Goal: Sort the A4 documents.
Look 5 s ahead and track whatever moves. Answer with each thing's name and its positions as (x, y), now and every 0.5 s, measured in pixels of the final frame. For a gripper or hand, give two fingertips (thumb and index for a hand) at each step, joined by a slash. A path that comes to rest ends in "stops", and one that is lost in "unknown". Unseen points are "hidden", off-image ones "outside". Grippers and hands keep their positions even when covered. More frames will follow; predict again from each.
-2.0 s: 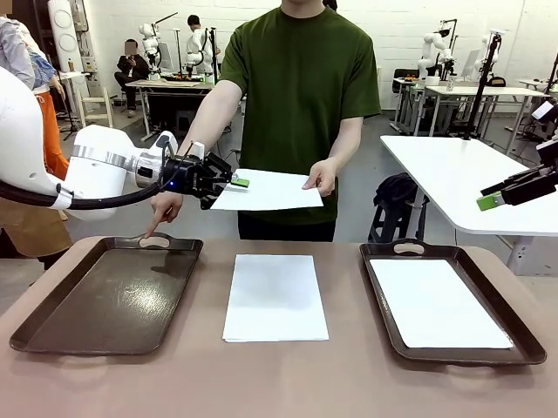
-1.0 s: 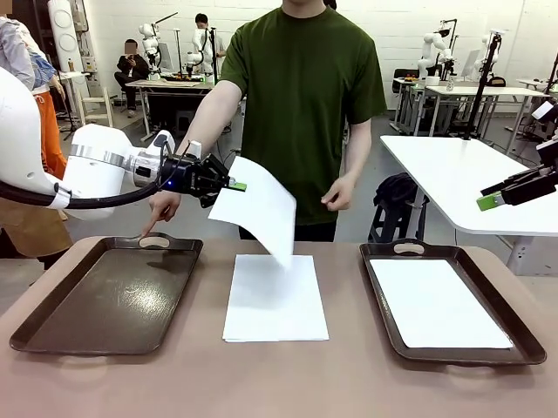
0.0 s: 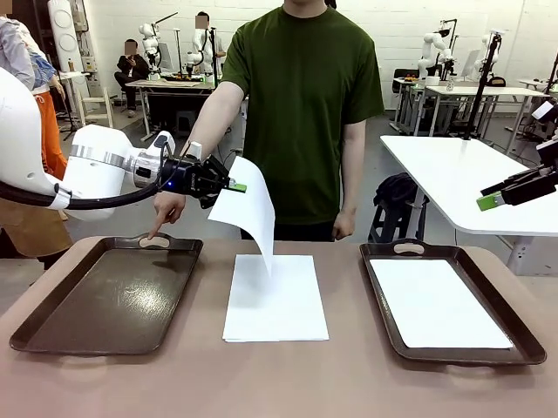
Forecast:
white A4 sheet: (249, 207) (224, 231) (193, 264) (164, 277) (135, 278) (133, 279) (132, 285) (131, 289) stops
hand on the left: (171, 222)/(149, 239) (171, 222)/(149, 239) (173, 222)/(151, 238) (178, 220)/(155, 235) (183, 219)/(160, 232) (184, 219)/(161, 233) (184, 219)/(161, 233) (195, 221)/(176, 231) (214, 222)/(201, 227) (233, 224)/(226, 224) (238, 230)/(233, 232)
robot's left gripper: (247, 190)/(247, 191) (222, 208)/(222, 208) (179, 248)/(179, 248) (146, 263)/(145, 263) (118, 262)/(118, 262) (120, 264)/(120, 265) (118, 266)/(107, 271) (110, 263)/(87, 270) (112, 260)/(79, 270) stops

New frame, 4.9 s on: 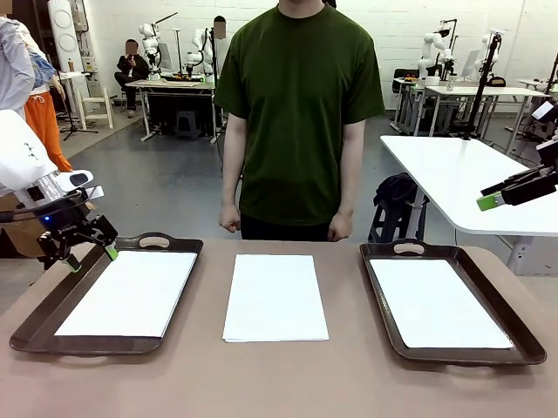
white A4 sheet: (276, 298) (276, 298) (276, 298) (276, 298) (276, 297) (279, 295) (281, 293) (282, 281) (272, 230) (263, 179) (260, 178)
hand on the left: (238, 230)/(233, 232) (240, 230)/(235, 233) (243, 231)/(237, 233) (243, 231)/(237, 233) (243, 232)/(237, 235) (244, 240)/(238, 242) (245, 247)/(238, 250) (243, 246)/(238, 250) (234, 208)/(238, 218) (224, 170)/(237, 186) (223, 170)/(231, 183)
hand on the right: (330, 238)/(334, 240) (331, 236)/(336, 238) (332, 235)/(337, 238) (332, 237)/(336, 239) (329, 238)/(334, 241) (317, 237)/(328, 247) (305, 236)/(322, 254) (295, 231)/(314, 253) (292, 209)/(299, 221) (289, 186)/(285, 189) (323, 196)/(327, 201)
robot's left gripper: (113, 261)/(79, 272) (116, 260)/(82, 271) (172, 192)/(144, 182) (169, 165)/(146, 151) (158, 184)/(142, 177) stops

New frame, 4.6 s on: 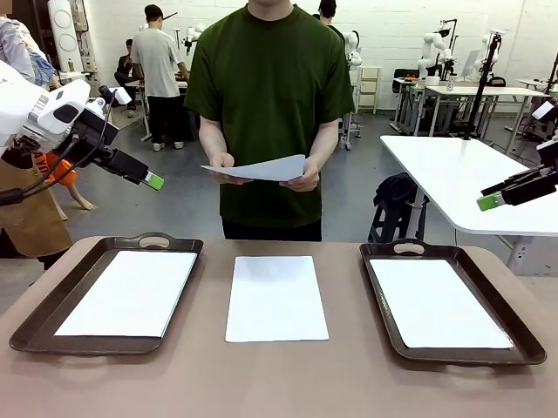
white A4 sheet: (262, 169) (260, 180) (258, 192) (257, 200) (258, 202) (261, 204) (268, 204) (274, 204) (279, 204) (283, 203) (285, 205)
hand on the left: (222, 162)/(237, 179) (224, 172)/(229, 184) (225, 183)/(221, 189) (227, 189)/(217, 192) (229, 189)/(218, 193) (233, 189)/(221, 192) (240, 190)/(228, 193) (245, 191)/(233, 195) (249, 190)/(237, 195) (253, 189)/(241, 194) (254, 190)/(242, 195)
hand on the right: (289, 182)/(282, 183) (332, 199)/(338, 205) (376, 217)/(393, 228) (401, 227)/(425, 242) (399, 227)/(423, 242) (400, 226)/(424, 242) (401, 226)/(425, 241) (402, 226)/(426, 241) (404, 226)/(428, 241) stops
robot's right gripper: (484, 197)/(479, 206) (484, 197)/(479, 206) (484, 197)/(479, 206) (484, 197)/(479, 206) (483, 198)/(479, 206) (457, 212)/(453, 211) (400, 231)/(396, 215) (351, 239)/(348, 214) (329, 221)/(329, 191) (322, 220)/(323, 189) (315, 209)/(317, 183)

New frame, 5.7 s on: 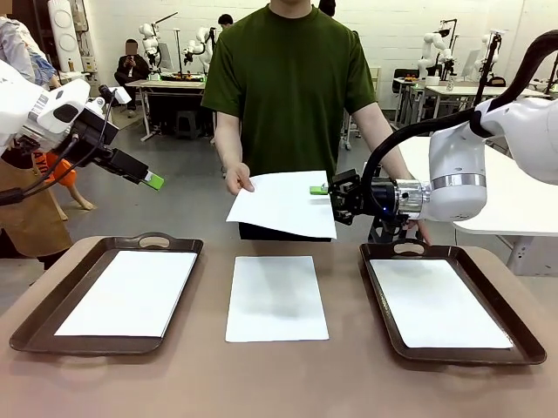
white A4 sheet: (284, 204) (283, 202) (291, 213) (303, 217) (305, 217) (304, 217) (313, 218) (376, 224) (417, 269) (417, 273) (423, 289)
hand on the left: (253, 191)/(242, 195) (250, 185)/(240, 192) (255, 196)/(247, 209) (240, 228)/(236, 234) (240, 236)/(236, 239) stops
robot's right gripper: (310, 200)/(310, 195) (310, 199)/(310, 198) (310, 198)/(310, 198) (310, 198)/(310, 198) (310, 198)/(310, 198) (310, 198)/(310, 198) (311, 199)/(311, 198) (393, 203)/(393, 203) (403, 239)/(403, 239) (420, 247)/(420, 247) (435, 276)/(435, 275)

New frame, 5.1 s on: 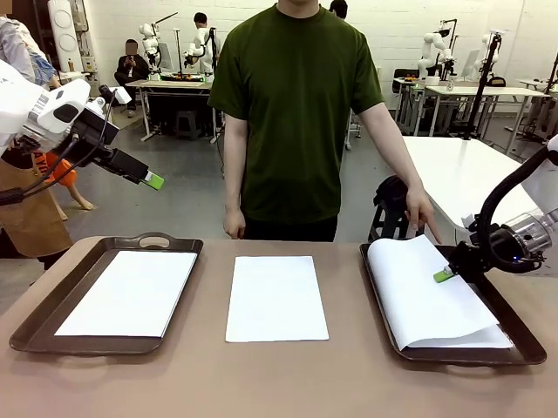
white A4 sheet: (425, 293) (429, 294) (432, 294) (433, 295) stops
hand on the right: (415, 229)/(440, 242) (413, 228)/(439, 241) (410, 225)/(436, 240) (407, 224)/(433, 239) (404, 222)/(430, 237) (383, 223)/(403, 235) (338, 229)/(345, 235) (333, 231)/(335, 234) stops
robot's right gripper: (437, 280)/(437, 279) (446, 281)/(445, 281) (452, 286)/(450, 284) (466, 283)/(453, 271) (494, 279)/(466, 265) (497, 276)/(468, 262) (497, 277)/(468, 263) (497, 277)/(468, 263) (497, 274)/(468, 261) (471, 186)/(452, 188) (429, 170)/(424, 182)

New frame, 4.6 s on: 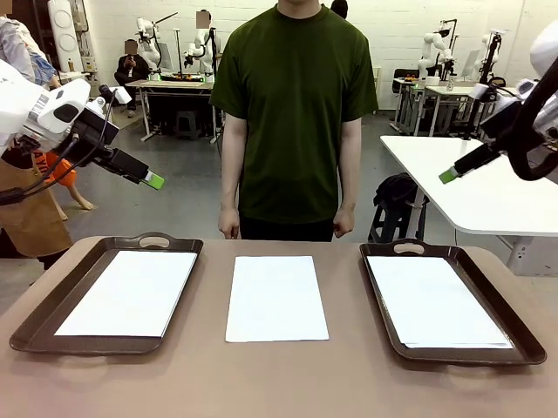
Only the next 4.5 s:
white A4 sheet: (276, 300) (276, 300) (276, 300) (276, 300) (279, 299) (279, 299) (290, 279) (269, 208) (266, 202) (263, 195)
hand on the left: (235, 235)/(230, 239) (234, 235)/(229, 239) (234, 235)/(229, 239) (247, 227)/(248, 233) (259, 265)/(234, 266) (257, 265)/(232, 270) (252, 244)/(246, 249) (246, 194)/(234, 201) (248, 192)/(238, 197) (249, 189)/(242, 193)
hand on the right: (335, 233)/(337, 237) (335, 234)/(337, 238) (335, 234)/(337, 238) (338, 230)/(343, 239) (310, 229)/(313, 240) (310, 236)/(318, 253) (309, 232)/(322, 249) (295, 201)/(307, 204) (296, 196)/(305, 199) (297, 190)/(303, 195)
robot's right gripper: (458, 176)/(442, 181) (428, 173)/(424, 184) (433, 182)/(429, 185) (432, 179)/(430, 181) stops

